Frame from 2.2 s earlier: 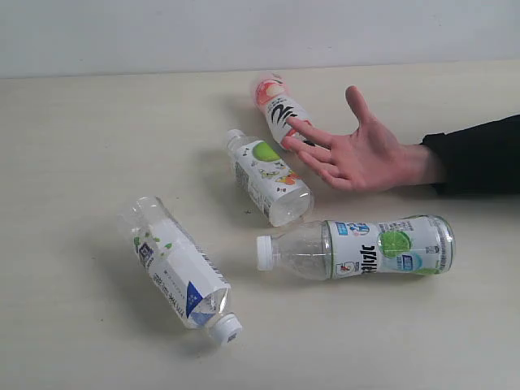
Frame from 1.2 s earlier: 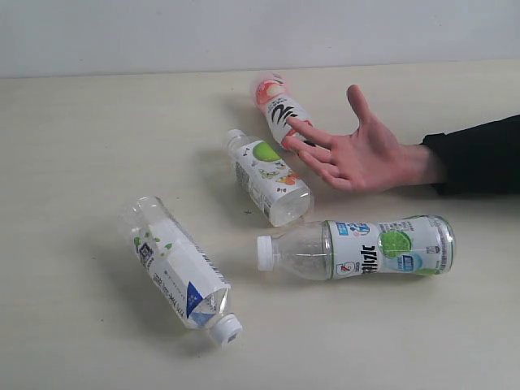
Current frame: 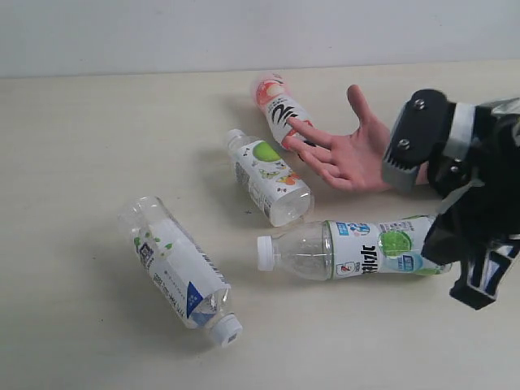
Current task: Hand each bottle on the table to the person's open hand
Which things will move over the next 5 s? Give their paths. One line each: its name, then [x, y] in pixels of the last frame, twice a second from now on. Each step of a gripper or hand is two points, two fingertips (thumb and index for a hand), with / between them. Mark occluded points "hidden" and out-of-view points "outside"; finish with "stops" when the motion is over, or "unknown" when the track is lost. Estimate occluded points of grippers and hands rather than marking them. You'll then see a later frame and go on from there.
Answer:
clear bottle with lime label: [359, 248] [359, 248] [359, 248] [359, 248] [359, 248] [359, 248] [359, 248] [359, 248] [359, 248] [364, 256] [378, 268]
robot's right gripper: [433, 258]/[435, 249] [395, 278]/[403, 234] [403, 270]/[412, 212] [410, 260]/[410, 193] [400, 254]/[400, 188] [386, 263]/[388, 199] [394, 275]/[391, 209] [385, 261]/[380, 194] [373, 282]/[368, 219] [369, 290]/[364, 236] [383, 301]/[380, 253]

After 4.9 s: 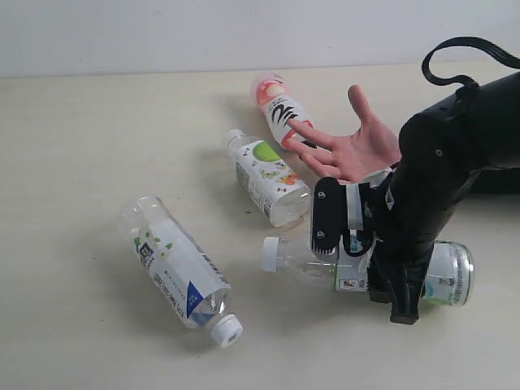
clear bottle with lime label: [371, 269] [421, 265] [440, 148] [398, 153] [385, 157] [381, 157] [378, 152] [398, 128] [460, 89] hidden hidden
person's hand: [354, 86]/[288, 121] [354, 86]/[288, 121] [354, 87]/[288, 122] [357, 102]/[305, 132] [359, 101]/[312, 133] [361, 97]/[312, 131] [365, 89]/[313, 123] [391, 62]/[338, 95] [452, 17]/[394, 51] outside outside
robot's right gripper: [378, 300]/[376, 252] [429, 310]/[445, 261] [415, 175]/[464, 146] [366, 174]/[411, 158] [354, 176]/[396, 161] [347, 179]/[403, 158] [350, 121]/[422, 98] outside outside outside outside

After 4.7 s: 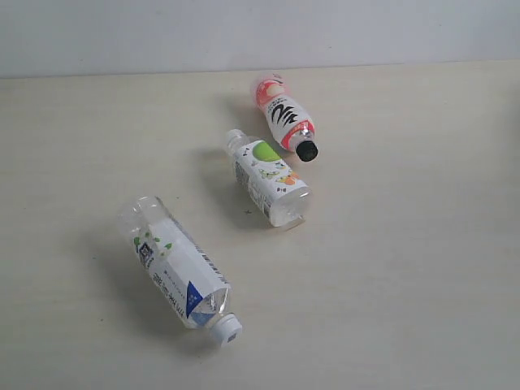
person's hand: outside outside [431, 0]/[370, 0] [443, 54]/[380, 92] [403, 57]/[339, 98] [350, 46]/[288, 75] [341, 56]/[282, 85] [348, 49]/[288, 77] [354, 42]/[295, 67] [352, 44]/[293, 70] [350, 46]/[290, 73]
robot's right gripper: outside outside outside outside outside outside outside [455, 232]/[458, 228] [266, 213]/[269, 211] [167, 202]/[199, 186] [170, 258]/[228, 222]

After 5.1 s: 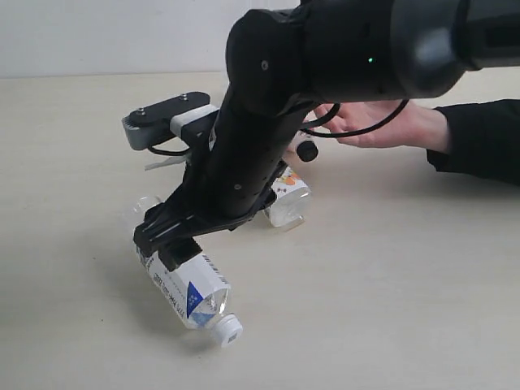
clear bottle with white and blue label: [179, 268] [179, 268] [180, 266] [173, 249] [237, 209] [301, 170] [365, 130] [360, 135] hidden hidden hidden
person's hand: [349, 46]/[290, 73] [349, 50]/[288, 80] [349, 50]/[287, 81] [349, 53]/[287, 84] [358, 61]/[293, 93] [366, 70]/[299, 102] [374, 78]/[305, 110] [373, 80]/[308, 115] outside outside outside
robot's right gripper: [168, 261]/[226, 224] [136, 267]/[193, 223] [155, 285]/[206, 240] [153, 272]/[196, 236] [154, 133]/[210, 94] [315, 67]/[373, 45] [339, 138]/[386, 122] [331, 150]/[388, 131] [354, 84]/[426, 63] outside outside

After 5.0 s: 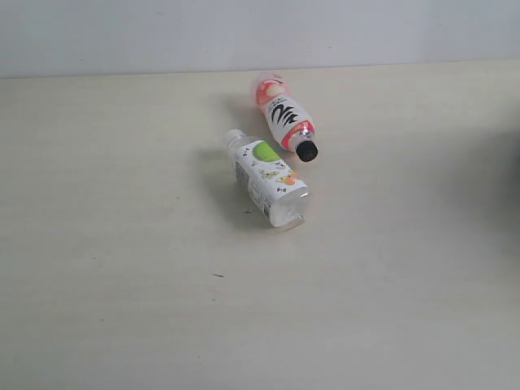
person's hand: outside outside outside outside outside outside [343, 48]/[279, 78] [342, 46]/[280, 73] [344, 43]/[282, 69] [345, 41]/[283, 66] [345, 40]/[284, 63]
robot's right gripper: outside outside outside outside outside outside outside [451, 170]/[452, 169] [463, 197]/[465, 196] [436, 226]/[438, 225] [319, 160]/[358, 147]

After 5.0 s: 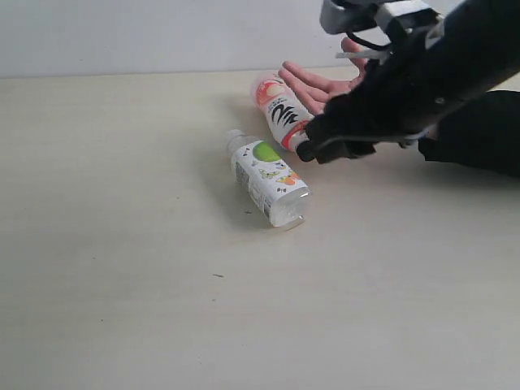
clear bottle with butterfly and fruit label: [269, 178] [269, 178] [269, 178] [269, 178] [268, 174] [265, 152] [281, 140] [326, 142] [372, 144] [371, 90] hidden
person's hand: [345, 40]/[284, 63] [349, 42]/[285, 63] [353, 46]/[286, 65] [349, 49]/[286, 68] [348, 53]/[285, 71] [347, 55]/[285, 74] [349, 59]/[288, 83] [355, 66]/[298, 101] [360, 72]/[308, 119] [355, 37]/[316, 60] outside
robot's right gripper: [319, 160]/[358, 147] [248, 137]/[297, 122] [258, 177]/[305, 155] [250, 191]/[299, 168] [249, 199]/[296, 176] [254, 205]/[292, 188] [258, 110]/[306, 91] [361, 139]/[410, 120] [354, 173]/[400, 155] [357, 119]/[440, 86] outside

